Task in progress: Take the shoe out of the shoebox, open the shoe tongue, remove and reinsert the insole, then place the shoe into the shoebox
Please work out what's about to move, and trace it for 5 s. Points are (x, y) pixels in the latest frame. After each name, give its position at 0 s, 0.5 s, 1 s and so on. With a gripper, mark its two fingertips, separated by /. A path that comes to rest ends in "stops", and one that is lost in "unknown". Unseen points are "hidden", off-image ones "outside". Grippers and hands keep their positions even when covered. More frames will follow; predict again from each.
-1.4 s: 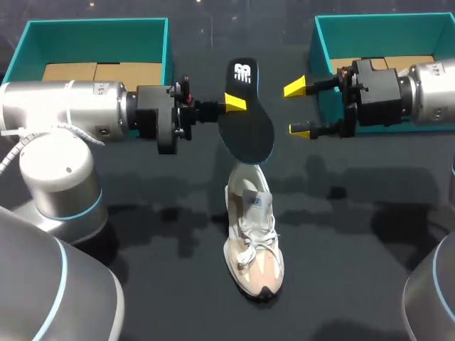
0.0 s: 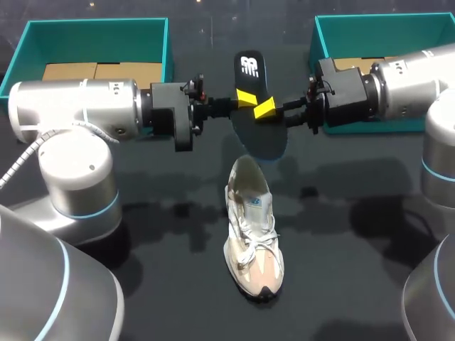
black insole: (258, 111) (258, 113) (268, 115) (277, 113) (282, 111) (282, 108) (283, 105) (282, 107) (279, 109) (268, 113) (261, 113)
robot's left gripper: (255, 103)/(255, 105) (256, 104)/(255, 106) (248, 102)/(243, 123) (224, 101)/(211, 141) (214, 103)/(199, 145) (193, 111)/(176, 154) (190, 115)/(171, 157) (190, 138)/(180, 177) (193, 152)/(184, 190) (200, 161)/(193, 196) (209, 165)/(203, 199)
robot's right gripper: (254, 115)/(256, 123) (253, 118)/(253, 120) (262, 120)/(263, 122) (278, 119)/(278, 121) (278, 122)/(278, 123) (280, 114)/(280, 115) (279, 115)/(279, 116) (278, 120)/(278, 120) (277, 122)/(277, 122) (266, 127)/(267, 128) (261, 129)/(261, 129)

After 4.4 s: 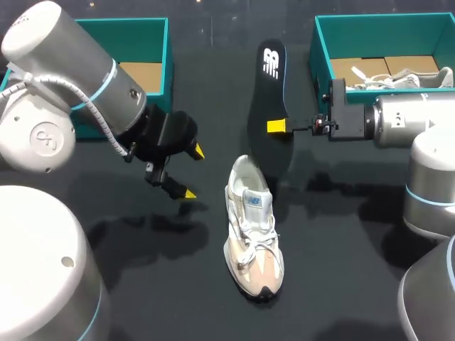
black insole: (269, 114) (263, 113) (258, 113) (256, 114) (254, 116) (247, 120) (245, 129) (249, 134) (250, 136) (250, 139) (250, 151)
robot's left gripper: (198, 162)/(191, 197) (207, 165)/(200, 199) (216, 169)/(211, 202) (219, 171)/(215, 203) stops
robot's right gripper: (267, 128)/(267, 128) (263, 130)/(263, 130) (254, 127)/(255, 127) (252, 132)/(252, 132) (251, 132)/(251, 132) (243, 137)/(243, 136) (241, 145)/(241, 145) (246, 152)/(246, 151) (246, 153)/(246, 152) (246, 154)/(246, 153) (245, 167)/(245, 166)

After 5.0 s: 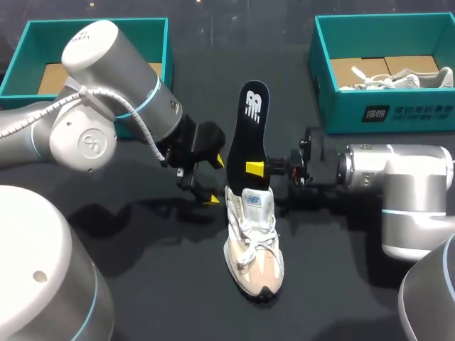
black insole: (250, 151) (250, 163) (249, 171) (249, 171) (251, 169) (250, 169) (250, 176) (251, 191) (251, 196) (250, 195) (251, 204)
robot's right gripper: (245, 167)/(245, 166) (246, 181)/(246, 180) (245, 191)/(245, 191) (244, 191)/(245, 188) (244, 186)/(245, 178) (240, 173)/(240, 166) (239, 168)/(239, 168) (241, 190)/(241, 189) (238, 191)/(239, 186) (240, 176)/(240, 171) (240, 177)/(240, 177)

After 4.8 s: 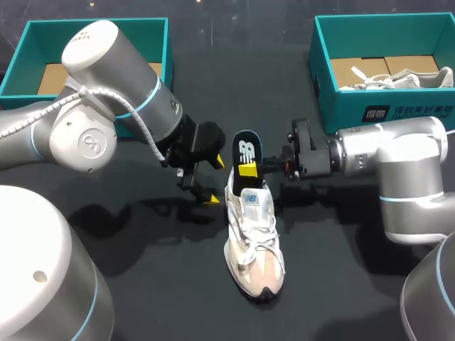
black insole: (250, 196) (253, 215) (253, 214) (253, 217) (253, 224) (253, 225) (253, 228) stops
robot's left gripper: (219, 170)/(215, 202) (219, 170)/(215, 202) (219, 170)/(215, 202) (219, 170)/(215, 202) (219, 170)/(215, 202) (219, 170)/(215, 202) (219, 170)/(215, 202) (219, 170)/(215, 202) (213, 164)/(208, 196) (195, 154)/(186, 186) (167, 137)/(157, 170)
robot's right gripper: (238, 171)/(238, 170) (241, 193)/(241, 192) (238, 188)/(238, 182) (241, 178)/(241, 177) (240, 194)/(240, 192) (238, 182)/(240, 174) (241, 178)/(242, 177) (240, 185)/(241, 182) (243, 180)/(246, 172) (266, 179)/(270, 173) (288, 172)/(295, 169)

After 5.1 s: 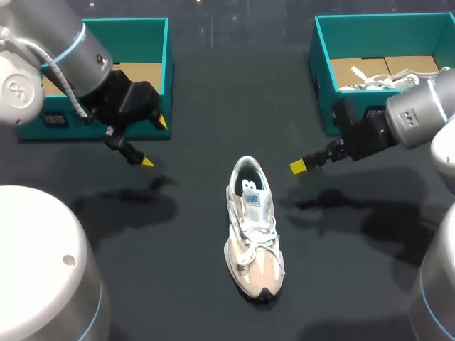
robot's left gripper: (162, 132)/(150, 165) (137, 111)/(122, 144) stops
robot's right gripper: (292, 170)/(299, 168) (306, 158)/(306, 158) (307, 150)/(307, 150) (276, 155)/(276, 155) (259, 160)/(259, 160) (248, 167)/(248, 167) (248, 173)/(248, 173) (253, 186)/(253, 186) (252, 190)/(253, 190) (260, 190)/(260, 190) (259, 201)/(259, 201)

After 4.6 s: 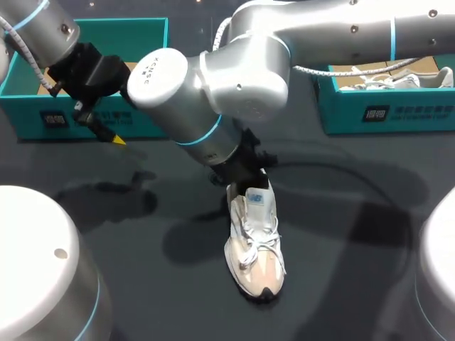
robot's right gripper: (263, 193)/(263, 193) (258, 201)/(259, 201) (262, 194)/(262, 194) (258, 204)/(258, 204) (256, 192)/(256, 192) (250, 198)/(254, 197) (238, 203)/(257, 201) (227, 204)/(266, 200) (230, 199)/(270, 196) (233, 195)/(270, 193) (243, 215)/(264, 214)

